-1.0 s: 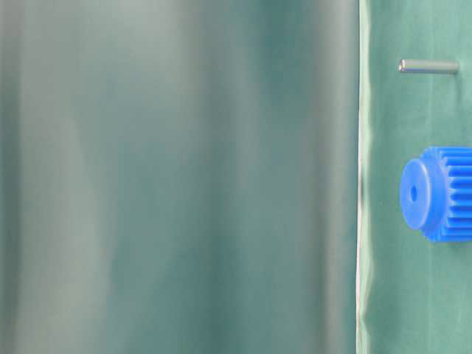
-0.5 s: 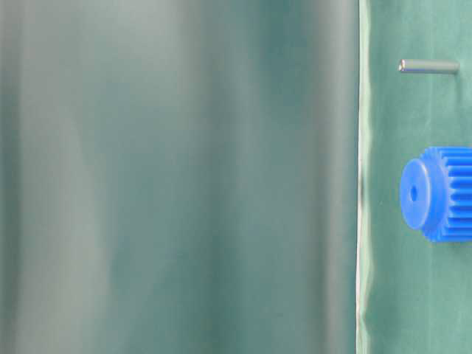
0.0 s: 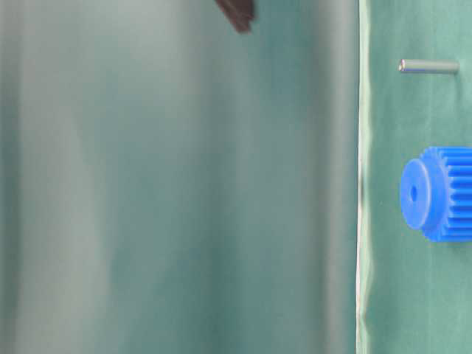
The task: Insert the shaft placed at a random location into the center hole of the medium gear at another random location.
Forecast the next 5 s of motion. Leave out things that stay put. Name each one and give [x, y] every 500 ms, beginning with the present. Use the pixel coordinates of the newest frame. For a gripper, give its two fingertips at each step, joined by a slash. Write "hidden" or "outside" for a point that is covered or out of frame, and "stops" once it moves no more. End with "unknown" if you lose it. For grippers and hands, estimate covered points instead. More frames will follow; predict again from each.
metal shaft: [429, 66] [429, 66] [429, 66] [429, 67] [400, 71] [344, 78] [338, 89] [342, 148] [349, 188] [366, 191] [386, 194]
black robot gripper: [248, 29]/[241, 31] [370, 62]/[352, 61] [419, 80]/[397, 76] [413, 79]/[403, 78] [382, 83]/[376, 82] [324, 90]/[320, 88] [319, 101]/[315, 100] [322, 160]/[317, 159] [329, 201]/[324, 199] [346, 205]/[341, 203] [367, 210]/[361, 209]

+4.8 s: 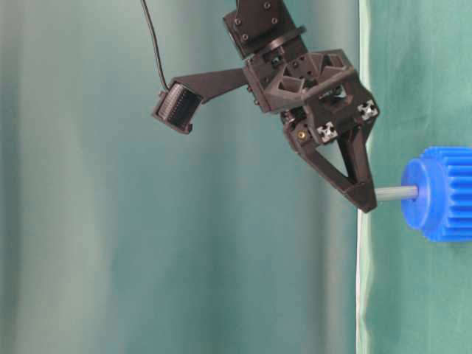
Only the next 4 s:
metal shaft: [389, 194] [379, 196] [375, 196] [388, 196] [418, 195] [426, 195] stops
black robot gripper: [369, 209]/[364, 208] [360, 211]/[355, 210] [356, 212]/[351, 210] [369, 211]/[363, 210] [399, 210]/[393, 209] [407, 210]/[400, 208] [409, 216]/[388, 205] [356, 219]/[338, 204] [317, 207]/[305, 193]

